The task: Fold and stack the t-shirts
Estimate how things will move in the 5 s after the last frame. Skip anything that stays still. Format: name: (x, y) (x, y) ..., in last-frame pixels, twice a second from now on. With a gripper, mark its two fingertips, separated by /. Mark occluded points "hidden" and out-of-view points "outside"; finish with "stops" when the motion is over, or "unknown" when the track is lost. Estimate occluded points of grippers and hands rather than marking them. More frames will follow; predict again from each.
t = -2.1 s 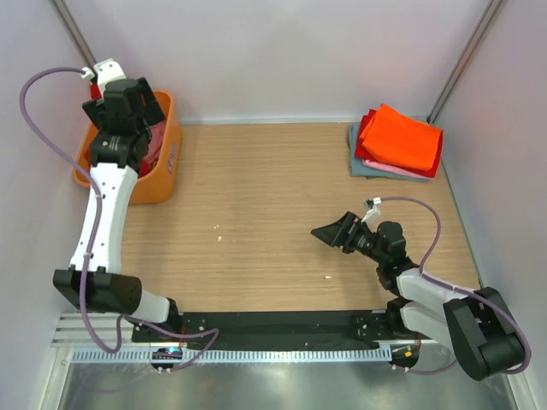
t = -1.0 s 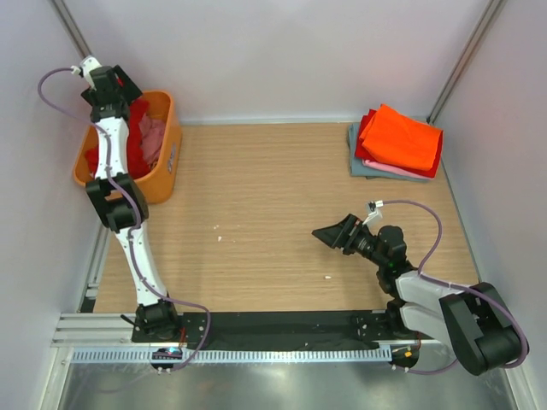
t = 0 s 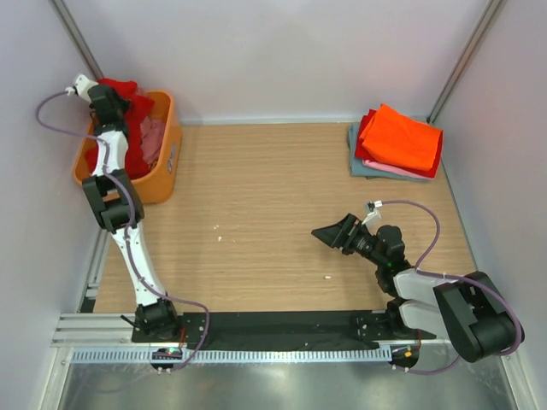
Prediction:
red t-shirt: (123, 133) (150, 75) (200, 105) (285, 199) (288, 211) (289, 217) stops
robot's left gripper: (121, 96)/(121, 95) outside outside (310, 160)/(339, 163) (233, 221)/(263, 220) (224, 270)/(250, 265) (226, 272)/(249, 265) (229, 270)/(251, 263) (231, 268)/(252, 262) (247, 258)/(263, 253) (245, 265)/(247, 264)
robot's right gripper: (313, 231)/(324, 236) (313, 231)/(324, 235) (321, 222)/(331, 223) (414, 189)/(431, 204) (369, 195)/(397, 212) (308, 217)/(332, 220) (283, 217)/(300, 218) (284, 215)/(288, 215) (294, 205)/(295, 205) (314, 186)/(314, 186) (329, 190)/(329, 190)

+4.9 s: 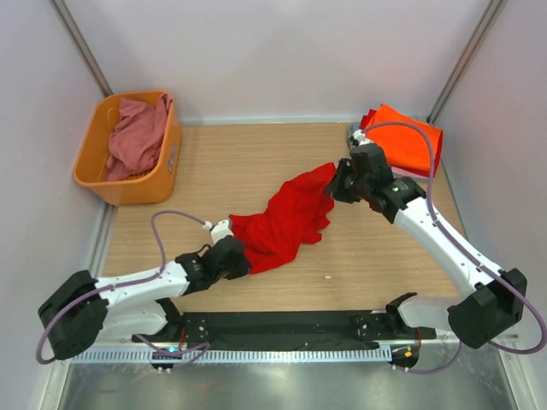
red t-shirt: (285, 220) (291, 213) (289, 229) (303, 263) (305, 249) (270, 248) (272, 243) (272, 241) (270, 231) (266, 223) (262, 217)
robot's left gripper: (247, 265)/(250, 264) (214, 242)/(214, 242) (159, 201)/(159, 201) (109, 172)/(109, 173) (210, 123)/(210, 123) (227, 150)/(256, 152) (204, 204)/(235, 203) (200, 215)/(227, 209) (211, 183)/(235, 177) (212, 166)/(237, 162) (186, 190)/(218, 186)
robot's right gripper: (326, 191)/(326, 191) (351, 172)/(351, 173) (442, 202)/(442, 202) (515, 219)/(516, 218) (377, 135)/(378, 135) (354, 157)/(383, 165) (327, 181)/(353, 189) (296, 171)/(320, 177) (307, 158)/(328, 167) (305, 149)/(325, 158) (323, 180)/(345, 183)

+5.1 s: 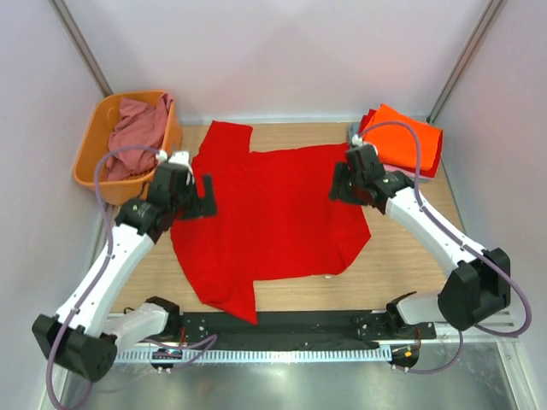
robot's left gripper: (184, 210)/(215, 206) (178, 231)/(208, 227) (180, 231)/(211, 228) (181, 231)/(211, 228) (183, 231)/(213, 229) (187, 233)/(217, 231) (187, 233)/(217, 231) (187, 233)/(217, 231) (192, 240)/(221, 237) (183, 257)/(216, 254) (162, 255)/(190, 250)
robot's right gripper: (329, 196)/(347, 198) (338, 238)/(348, 239) (335, 244)/(345, 244) (341, 245)/(341, 245) (357, 240)/(363, 242) (355, 246)/(374, 259) (337, 232)/(343, 234) (364, 240)/(374, 247) (353, 226)/(369, 237) (252, 259)/(271, 251) (225, 303)/(240, 286)

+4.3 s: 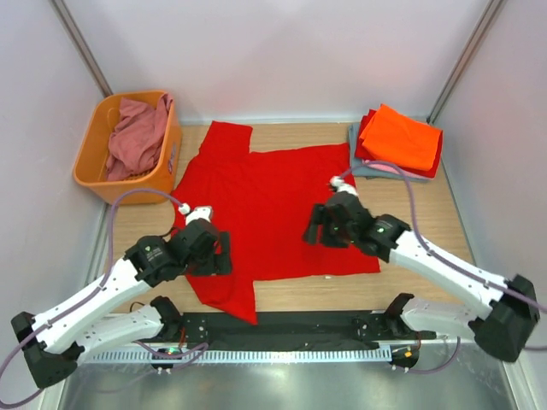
robot's left gripper: (200, 265)/(230, 264) (164, 253)/(195, 247) (159, 252)/(186, 247) (156, 252)/(182, 245) (156, 251)/(183, 245) (176, 251)/(207, 246) (209, 259)/(232, 255) (216, 266)/(233, 262) (216, 271)/(231, 266) (219, 270)/(231, 266) (221, 269)/(225, 267)
robot's right gripper: (304, 237)/(323, 239) (234, 294)/(250, 280) (220, 314)/(234, 295) (224, 306)/(225, 303) (234, 269)/(238, 266) (250, 249)/(270, 240) (291, 238)/(316, 232) (299, 244)/(325, 240) (302, 245)/(327, 241) (303, 247)/(329, 243) (304, 250)/(330, 245)

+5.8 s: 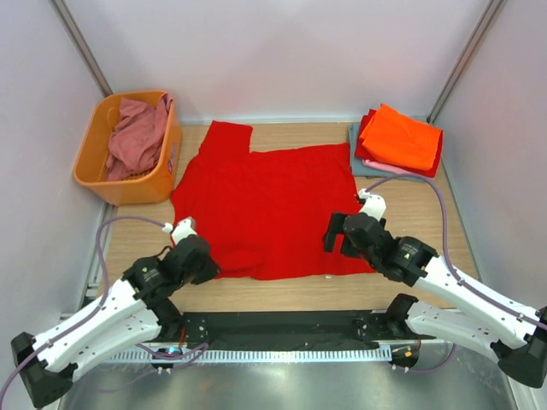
red t-shirt: (267, 211) (266, 213) (265, 214) (265, 214) (265, 214) (265, 214) (265, 209) (264, 202) (263, 197) stops
robot's left gripper: (218, 268)/(219, 267) (210, 284)/(210, 284) (203, 295)/(203, 295) (205, 298)/(206, 298) (205, 298)/(205, 298) (205, 298)/(205, 298) (201, 285)/(202, 285) (202, 241)/(202, 241) (200, 208)/(200, 208) (200, 190)/(200, 190) (193, 188)/(194, 188)
robot's right gripper: (324, 238)/(355, 241) (335, 247)/(364, 257) (354, 249)/(379, 268) (361, 265)/(379, 282) (370, 261)/(377, 270) (373, 265)/(373, 265) (377, 256)/(378, 256) (370, 222)/(370, 222) (362, 208)/(362, 208) (362, 203)/(362, 203) (360, 200)/(360, 201)

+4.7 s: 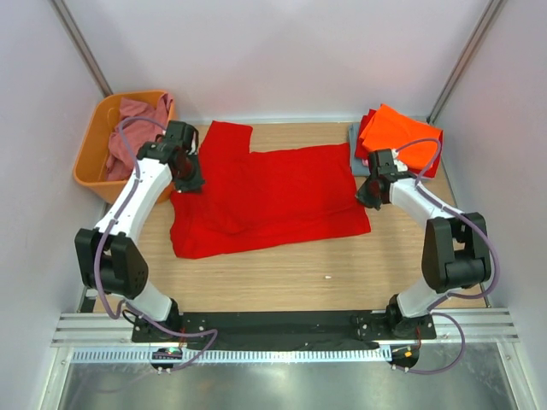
red t-shirt: (263, 193) (263, 193) (263, 192) (263, 192) (263, 192) (263, 192) (264, 194) (268, 202) (271, 209) (274, 215) (275, 218)
robot's left gripper: (198, 191)/(199, 191) (194, 187)/(194, 187) (179, 188)/(208, 180) (183, 254)/(206, 237) (177, 257)/(197, 236) (176, 266)/(192, 247) (179, 256)/(184, 249) (179, 249)/(179, 248) (187, 275)/(201, 254) (156, 241)/(186, 225) (158, 229)/(190, 221)
robot's right gripper: (361, 202)/(361, 202) (358, 200)/(358, 200) (352, 183)/(376, 198) (352, 229)/(373, 246) (356, 226)/(364, 233) (361, 233)/(361, 233) (362, 236)/(362, 236) (370, 240)/(370, 240) (370, 253)/(387, 270) (369, 219)/(389, 232) (247, 221)/(267, 212)

